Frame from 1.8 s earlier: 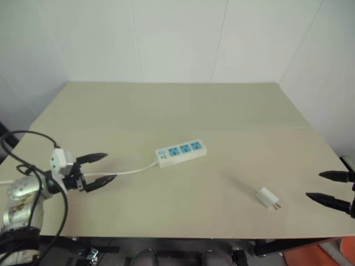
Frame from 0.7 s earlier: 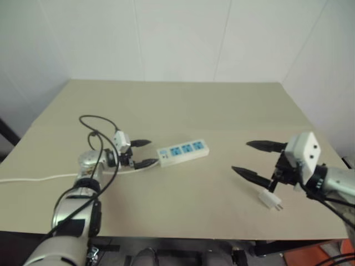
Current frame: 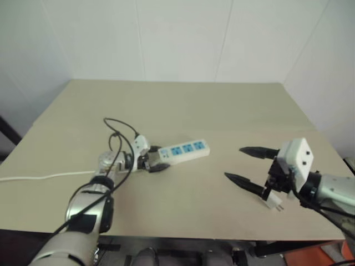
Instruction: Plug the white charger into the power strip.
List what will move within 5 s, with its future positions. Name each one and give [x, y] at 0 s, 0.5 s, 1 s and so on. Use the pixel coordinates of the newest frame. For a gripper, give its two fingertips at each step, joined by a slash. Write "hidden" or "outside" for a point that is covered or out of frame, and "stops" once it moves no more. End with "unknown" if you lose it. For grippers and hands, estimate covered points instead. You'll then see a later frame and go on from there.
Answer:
white power strip with blue sockets: [184, 152] [185, 153] [185, 155] [184, 160] [185, 161] [185, 161] [189, 168] [194, 178] stops
left gripper: [163, 148]/[170, 165] [166, 149]/[174, 164] [165, 151]/[173, 167] [165, 156]/[172, 173] [165, 156]/[172, 172] [166, 156]/[172, 171] [169, 160]/[173, 177] [174, 167]/[175, 185] stops
right gripper: [239, 149]/[224, 173] [237, 153]/[222, 176] [236, 159]/[222, 180] [234, 161]/[220, 181] [234, 162]/[220, 182] [235, 161]/[221, 182] [249, 160]/[234, 180] [268, 169]/[253, 186] [270, 185]/[255, 199] [271, 187]/[256, 199] [269, 189]/[260, 196]

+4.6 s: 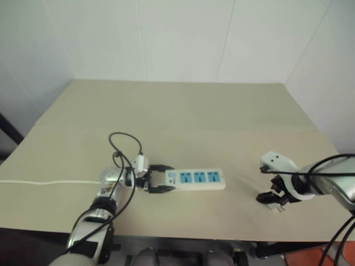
white charger: [272, 201] [274, 199] [231, 156] [204, 155] [189, 154] [184, 159] [181, 164] [181, 166] stops
right gripper: [271, 188]/[256, 199] [269, 190]/[261, 196] [231, 147]/[223, 156] [204, 146]/[198, 154] [190, 144]/[184, 152] [185, 150]/[180, 158] [182, 155]/[177, 163] [182, 157]/[177, 165] [181, 158]/[176, 167] [182, 158]/[178, 168] [183, 159]/[179, 169]

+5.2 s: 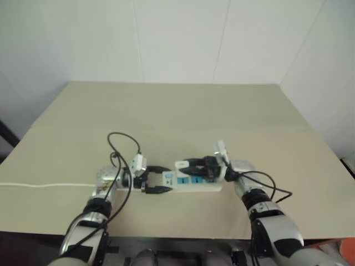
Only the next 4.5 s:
left gripper: [171, 170]/[173, 189] [171, 171]/[173, 189] [171, 171]/[172, 190] [169, 171]/[171, 190] [168, 171]/[170, 190] [169, 172]/[171, 190] [171, 170]/[173, 192] [161, 163]/[162, 186] [141, 157]/[144, 180] [133, 155]/[136, 177]
right gripper: [183, 160]/[179, 170] [183, 161]/[179, 171] [184, 162]/[179, 172] [181, 162]/[177, 173] [180, 162]/[176, 174] [179, 162]/[179, 181] [187, 161]/[187, 182] [214, 160]/[213, 182] [252, 157]/[251, 181] [267, 156]/[266, 180]

